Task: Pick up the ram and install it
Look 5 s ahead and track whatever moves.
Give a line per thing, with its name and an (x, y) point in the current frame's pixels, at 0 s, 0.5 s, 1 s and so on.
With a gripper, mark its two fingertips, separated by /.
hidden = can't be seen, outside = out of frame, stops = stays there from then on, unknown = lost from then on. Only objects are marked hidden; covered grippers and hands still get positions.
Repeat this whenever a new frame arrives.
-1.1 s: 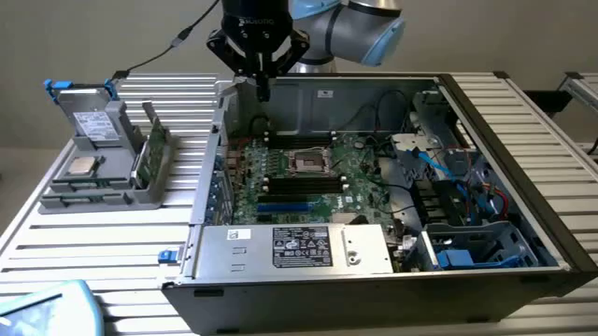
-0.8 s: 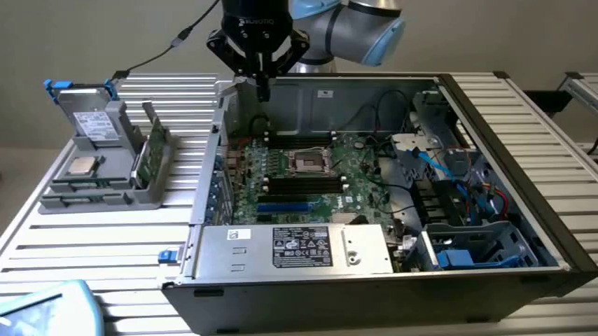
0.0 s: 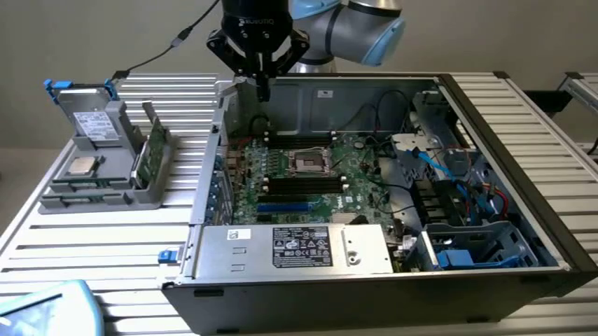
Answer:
gripper: (264, 96)/(263, 96) (263, 96)/(263, 96) (250, 96)/(250, 96) (234, 97)/(234, 97) (218, 97)/(218, 97) (202, 98)/(202, 98) (186, 98)/(186, 98) (170, 99)/(170, 99) (154, 99)/(154, 99) (137, 100)/(137, 100) (121, 100)/(121, 100)

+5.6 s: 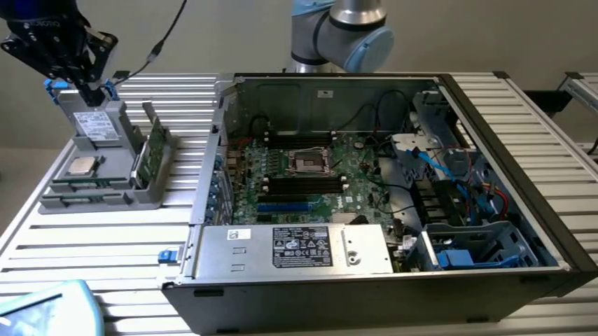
gripper: (101, 101)/(101, 101) (84, 101)/(84, 101) (67, 102)/(67, 102) (55, 103)/(54, 103) stops

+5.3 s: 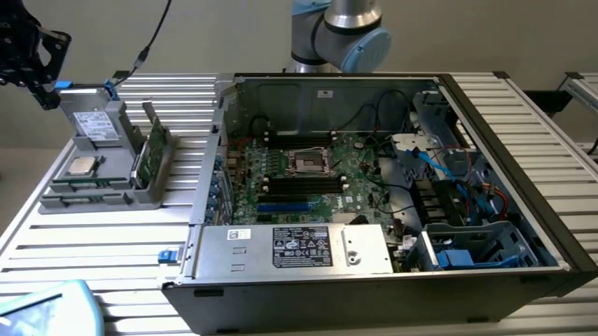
gripper: (54, 104)/(53, 104) (53, 104)/(53, 104) (53, 105)/(53, 105) (53, 106)/(52, 106) (52, 106)/(52, 107) (51, 107)/(51, 108) (50, 109)/(50, 109) (49, 110)/(48, 110) (48, 111)/(47, 111) stops

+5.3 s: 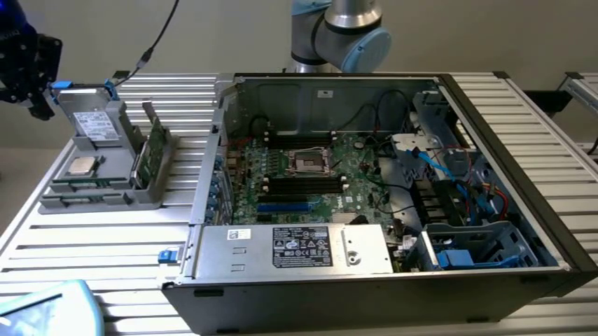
gripper: (45, 115)/(45, 115) (45, 116)/(44, 116) (45, 118)/(44, 118) (44, 119)/(44, 119) (45, 121)/(44, 121) (45, 123)/(45, 123) (45, 123)/(45, 124) (45, 123)/(45, 124) (47, 121)/(43, 127) (49, 120)/(42, 130) (52, 125)/(46, 134)

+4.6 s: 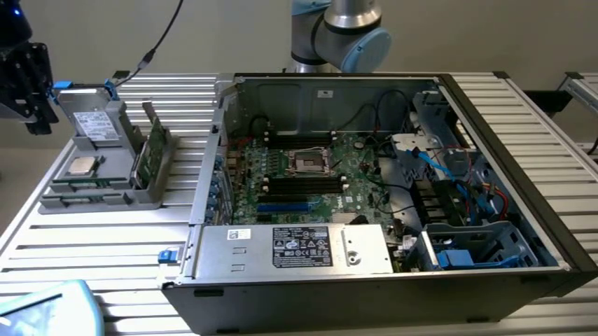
gripper: (49, 121)/(43, 131) (52, 126)/(46, 135) (56, 130)/(50, 140) (60, 134)/(54, 144) (63, 138)/(58, 148) (66, 142)/(61, 151) (69, 146)/(64, 155) (72, 150)/(68, 159) (75, 154)/(70, 163) (77, 157)/(73, 167) (79, 161)/(75, 171)

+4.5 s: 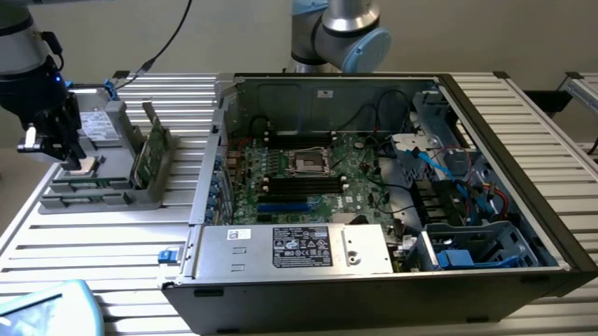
gripper: (77, 157)/(73, 167) (79, 161)/(75, 171) (79, 167)/(75, 177) (79, 174)/(75, 183) (81, 178)/(78, 188) (83, 182)/(80, 191) (86, 183)/(83, 193) (89, 186)/(86, 196) (92, 189)/(89, 198) stops

